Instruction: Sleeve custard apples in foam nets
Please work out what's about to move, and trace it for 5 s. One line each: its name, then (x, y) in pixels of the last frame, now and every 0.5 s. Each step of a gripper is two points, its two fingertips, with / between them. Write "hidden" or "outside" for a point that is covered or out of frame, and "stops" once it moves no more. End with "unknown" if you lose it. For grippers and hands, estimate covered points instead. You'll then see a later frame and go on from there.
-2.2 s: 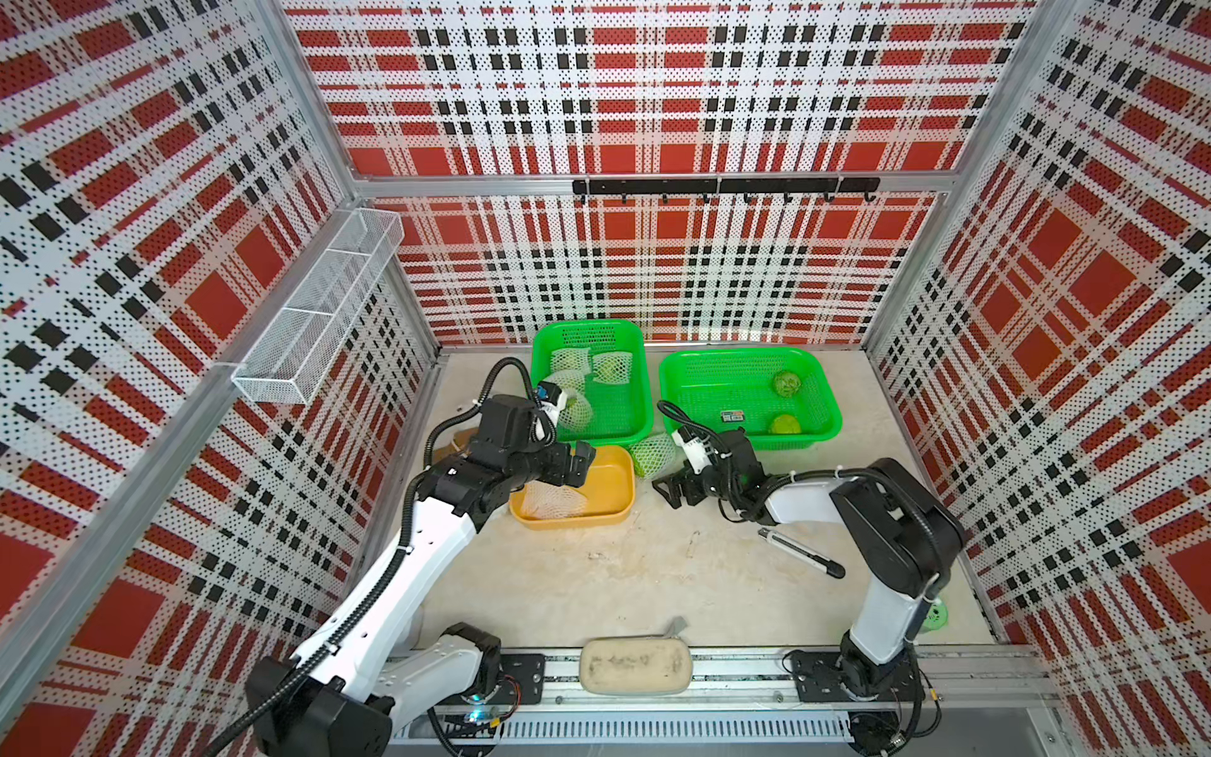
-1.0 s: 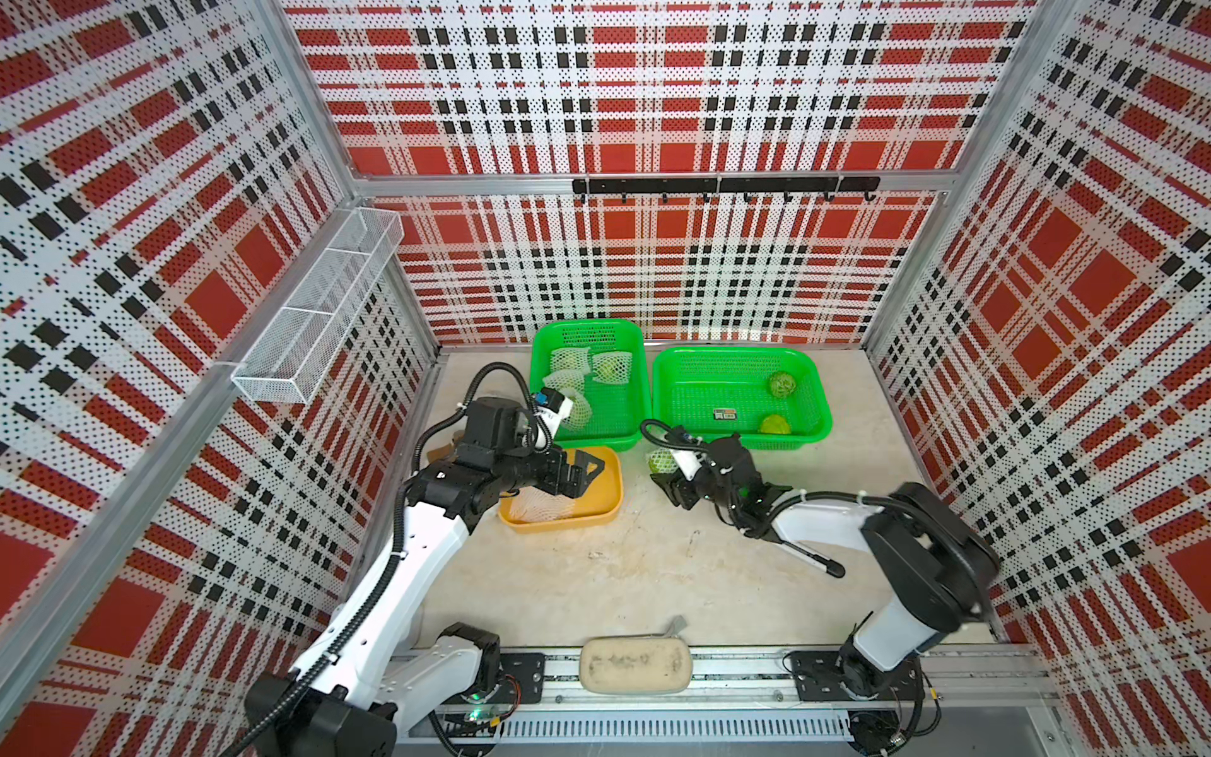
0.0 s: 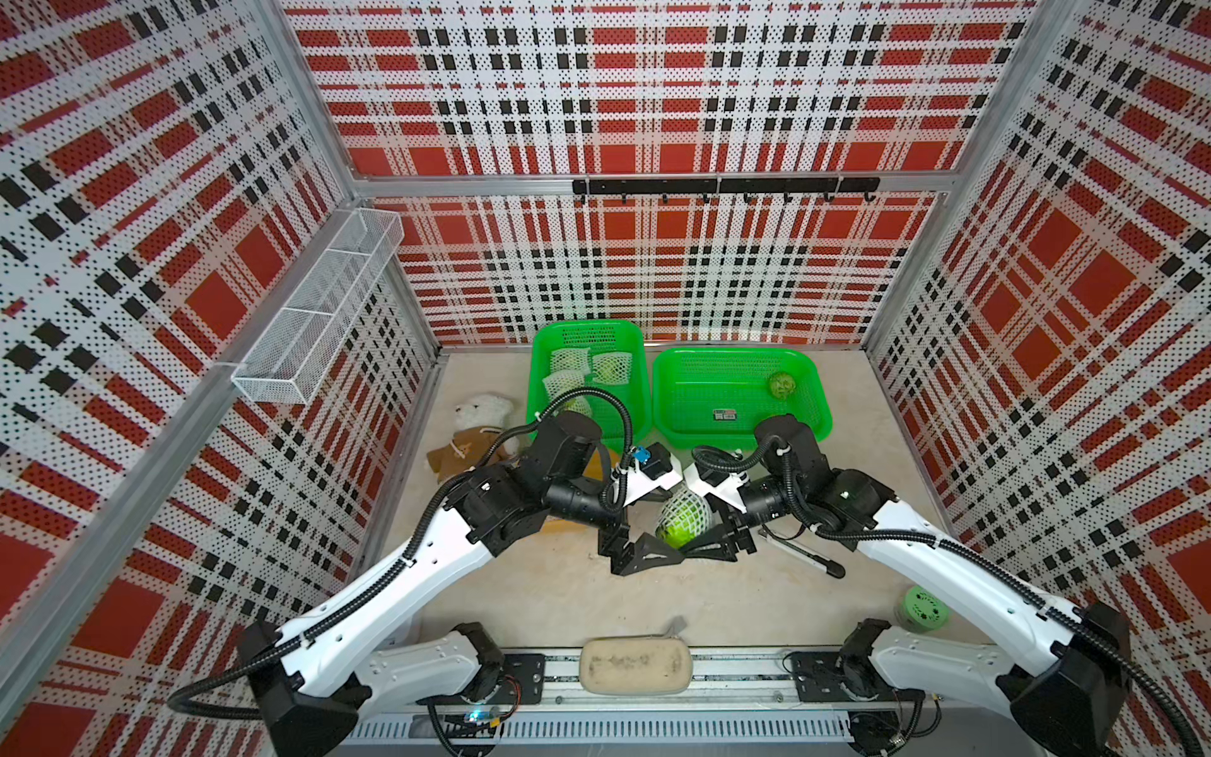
green custard apple in foam net: (683, 519) (687, 513) (668, 473) (617, 411) stops
bumpy green custard apple: (781, 384) (781, 384) (781, 384) (781, 384) hidden hidden (781, 384) (781, 384) (772, 384) (725, 405) (695, 494)
robot's left gripper: (674, 499)/(681, 558) (679, 504)/(686, 541) (654, 454)/(671, 479) (601, 397)/(625, 407) (613, 384)/(635, 394) (592, 394)/(631, 406) (584, 370)/(630, 379) (575, 441)/(622, 450) (557, 463)/(605, 466) (529, 484)/(578, 479) (523, 486)/(561, 488)
robot's right gripper: (677, 553)/(667, 517) (677, 554)/(668, 520) (691, 522)/(697, 478) (718, 452)/(751, 433) (734, 397)/(777, 394) (749, 386)/(791, 389) (763, 373)/(802, 379) (761, 367)/(793, 372) (752, 375)/(775, 376) (712, 390)/(733, 384) (685, 510)/(703, 496)

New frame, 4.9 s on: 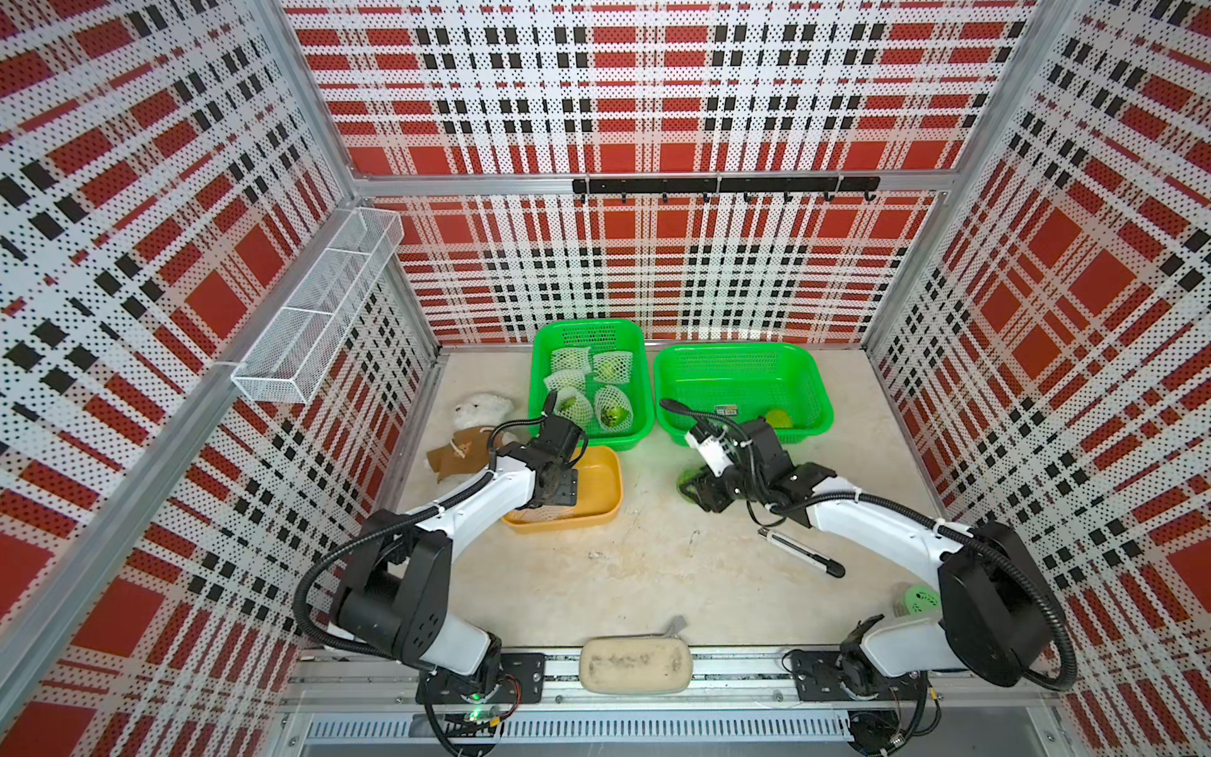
bumpy green custard apple: (694, 488) (698, 515) (689, 541) (674, 573) (649, 579) (668, 575) (655, 579) stops
white foam net: (539, 498) (539, 502) (539, 502) (552, 498) (613, 456) (634, 430) (641, 418) (655, 464) (659, 463) (662, 458) (663, 440)
robot's left gripper: (524, 490)/(563, 491) (529, 476)/(561, 482) (531, 485)/(545, 489) (538, 463)/(540, 463) (603, 452)/(604, 453) (617, 431)/(618, 433) (602, 415)/(617, 449) (615, 419)/(636, 461) (639, 468)/(641, 473) (632, 442)/(632, 444) (631, 418)/(631, 419)
robot's right gripper: (682, 489)/(701, 475) (688, 521)/(706, 507) (683, 523)/(709, 501) (667, 486)/(690, 466) (675, 451)/(676, 434) (654, 459)/(647, 447) (666, 443)/(666, 442) (686, 481)/(686, 479) (691, 499)/(692, 497) (717, 493)/(727, 467) (705, 458)/(704, 455)

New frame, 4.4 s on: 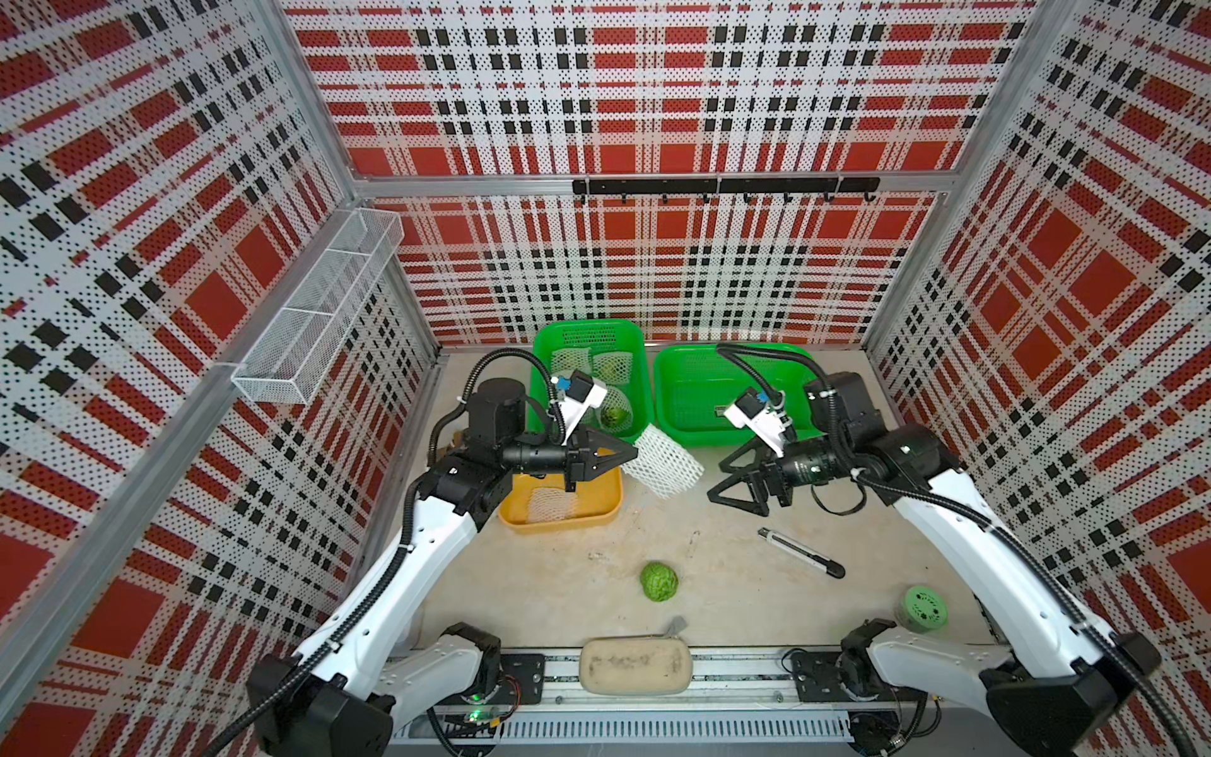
white foam net: (662, 462) (663, 444) (664, 426) (664, 427) (654, 426) (675, 473) (671, 522) (661, 563) (663, 575) stops
robot's left gripper: (635, 450)/(635, 451) (631, 420)/(631, 421) (631, 414)/(631, 415) (631, 418)/(630, 419) (626, 423)/(625, 424) (651, 454)/(652, 455) (642, 533)/(643, 534) (648, 548)/(649, 550) (644, 564)/(646, 565) (660, 572)/(662, 573) (657, 568)/(659, 569)
robot's right gripper: (709, 497)/(720, 470) (705, 464)/(705, 461) (698, 453)/(697, 452) (686, 436)/(686, 434) (658, 456)/(652, 414) (700, 462)/(725, 426) (714, 524)/(748, 500) (703, 554)/(734, 523) (697, 566)/(725, 532) (686, 594)/(708, 552) (664, 605)/(682, 558)

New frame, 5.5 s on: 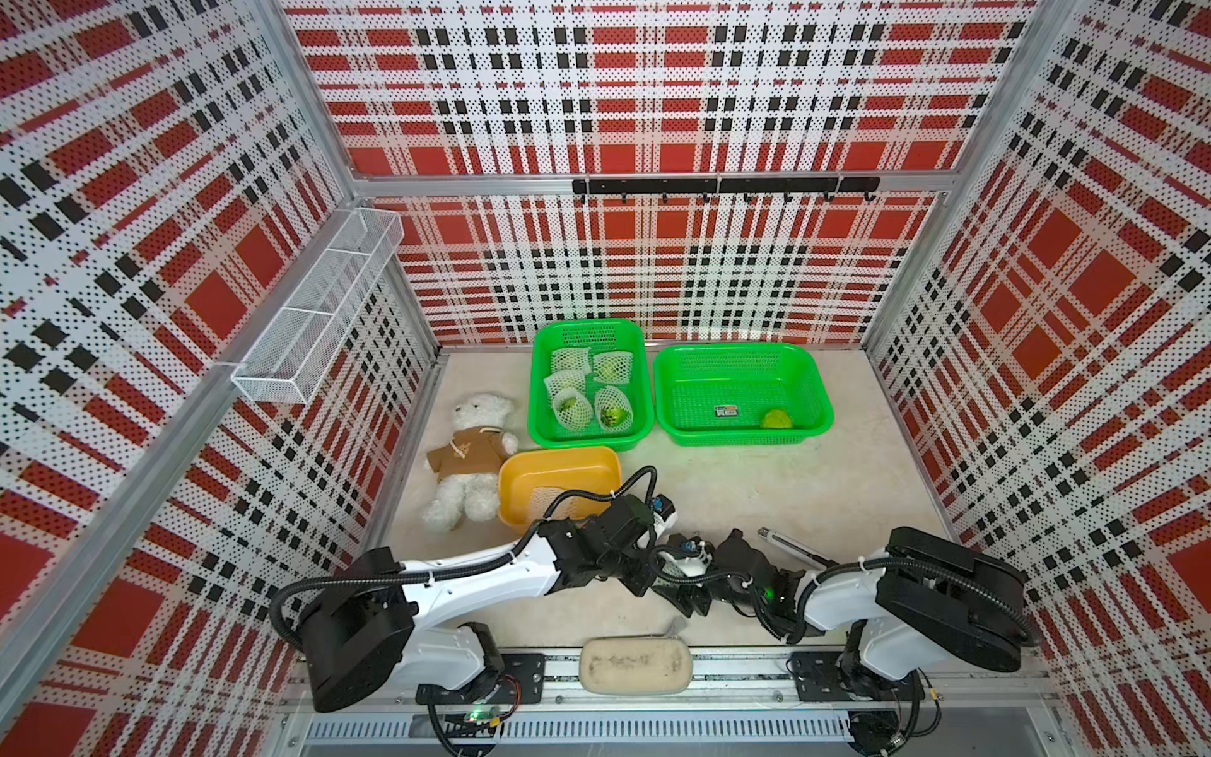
bumpy green custard apple: (670, 581) (677, 557) (684, 552) (691, 566) (691, 562) (682, 552) (664, 522) (651, 498) hidden hidden hidden
white foam net: (670, 575) (676, 553) (682, 548) (689, 559) (691, 552) (687, 539) (671, 514) (651, 474) (637, 423) (623, 373) (617, 380)
robot's left gripper: (659, 566)/(660, 567) (652, 541)/(686, 573) (657, 523)/(678, 574) (687, 549)/(697, 604) (691, 540)/(707, 589) (684, 533)/(697, 564) (661, 507)/(678, 537) (616, 445)/(639, 461) (599, 394)/(622, 402) (602, 369)/(624, 373) (598, 379)/(619, 381)
robot's right gripper: (653, 588)/(669, 552) (659, 583)/(670, 555) (675, 576)/(682, 554) (682, 574)/(685, 563) (683, 556)/(689, 555) (678, 546)/(684, 543) (676, 533)/(684, 530) (712, 457)/(726, 457) (722, 432)/(730, 443) (721, 435)/(736, 440) (721, 438)/(740, 443)

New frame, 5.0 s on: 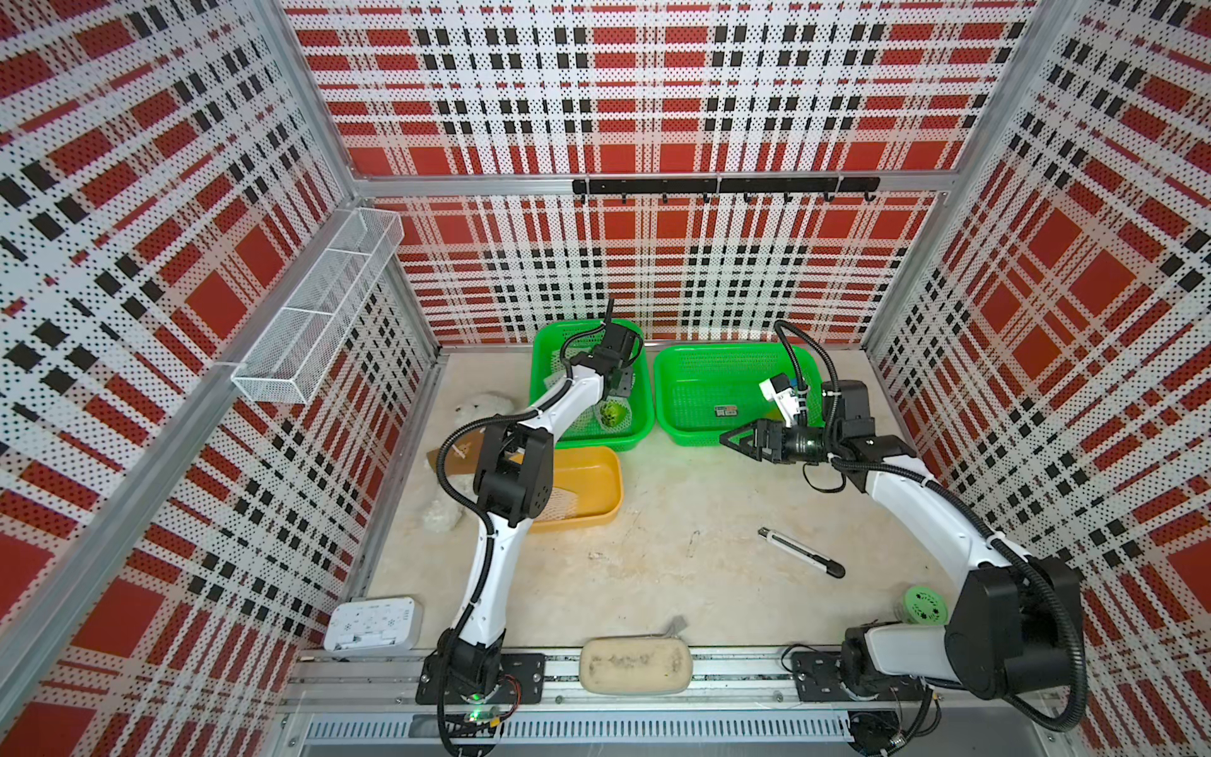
yellow-green custard apple: (776, 422) (776, 422) (776, 422) (776, 422) (776, 422) (774, 418) (747, 407) (715, 511) (715, 539) (727, 547) (727, 547)
white foam net: (552, 505) (552, 505) (552, 505) (552, 505) (552, 505) (552, 505) (552, 505) (552, 505) (552, 505) (562, 490) (583, 460)
robot's left gripper: (598, 379)/(619, 381) (586, 383)/(626, 385) (583, 365)/(626, 365) (558, 368)/(603, 367) (559, 403)/(603, 406) (573, 429)/(616, 434) (556, 441)/(601, 443) (536, 474)/(579, 471) (547, 489)/(575, 491) (556, 469)/(558, 470) (579, 444)/(580, 444)
robot's right gripper: (721, 438)/(740, 443) (720, 409)/(744, 414) (726, 386)/(763, 393) (742, 390)/(784, 393) (751, 409)/(793, 408) (758, 413)/(781, 412) (726, 392)/(748, 385) (691, 500)/(710, 486) (685, 524)/(714, 503) (670, 502)/(698, 477) (642, 483)/(662, 459)

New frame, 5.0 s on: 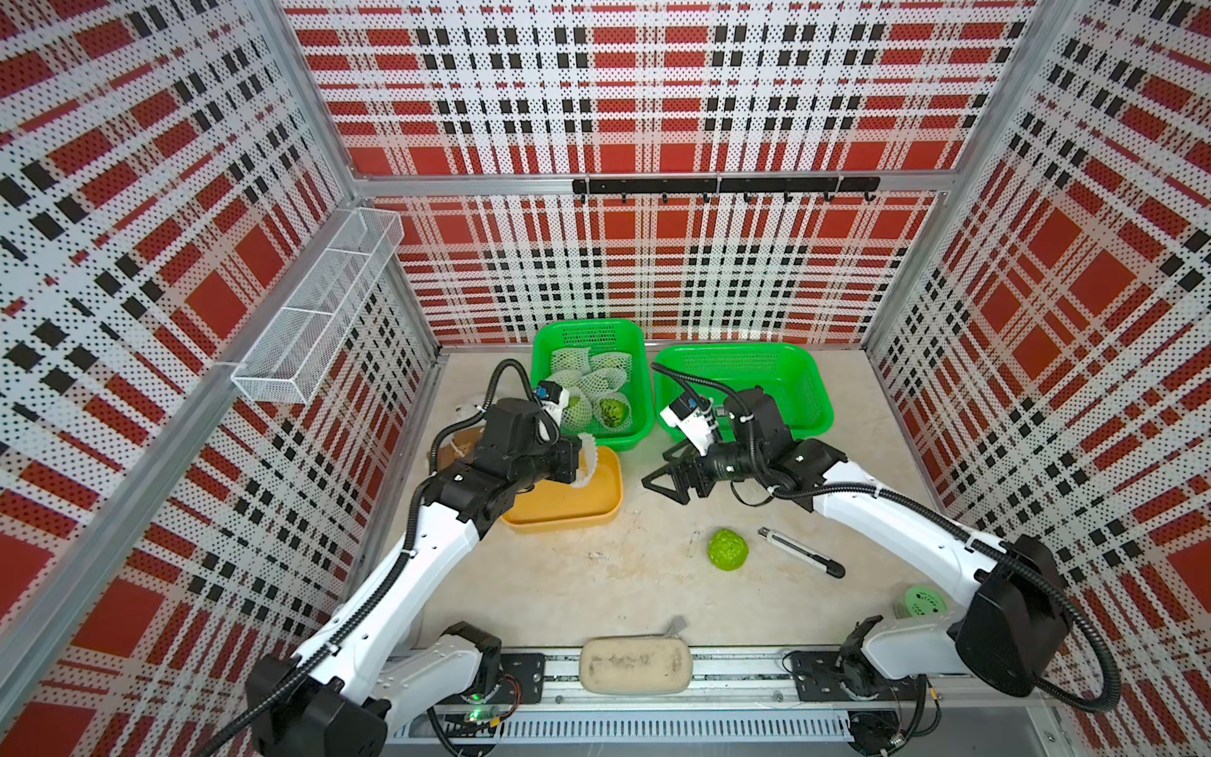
white foam net: (583, 460) (602, 467) (620, 455) (641, 441) (667, 426) (664, 415) (657, 411) (660, 433) (653, 456) (688, 480) (713, 511)
robot's left gripper: (579, 444)/(580, 444) (603, 446)/(605, 446) (616, 447)/(619, 449) (591, 412)/(626, 430) (627, 426)/(639, 447) (653, 421)/(651, 436) (643, 426)/(643, 428) (644, 446)/(644, 448) (655, 464)/(655, 466) (664, 471)/(664, 473) (700, 519)/(701, 521)
robot's right gripper: (642, 483)/(662, 459) (600, 459)/(628, 436) (627, 460)/(636, 456) (668, 434)/(672, 431) (684, 404)/(684, 402) (685, 401)/(683, 399) (705, 417)/(706, 400) (697, 442)/(697, 438) (659, 469)/(656, 446) (691, 475)/(710, 444) (757, 494)/(806, 493)

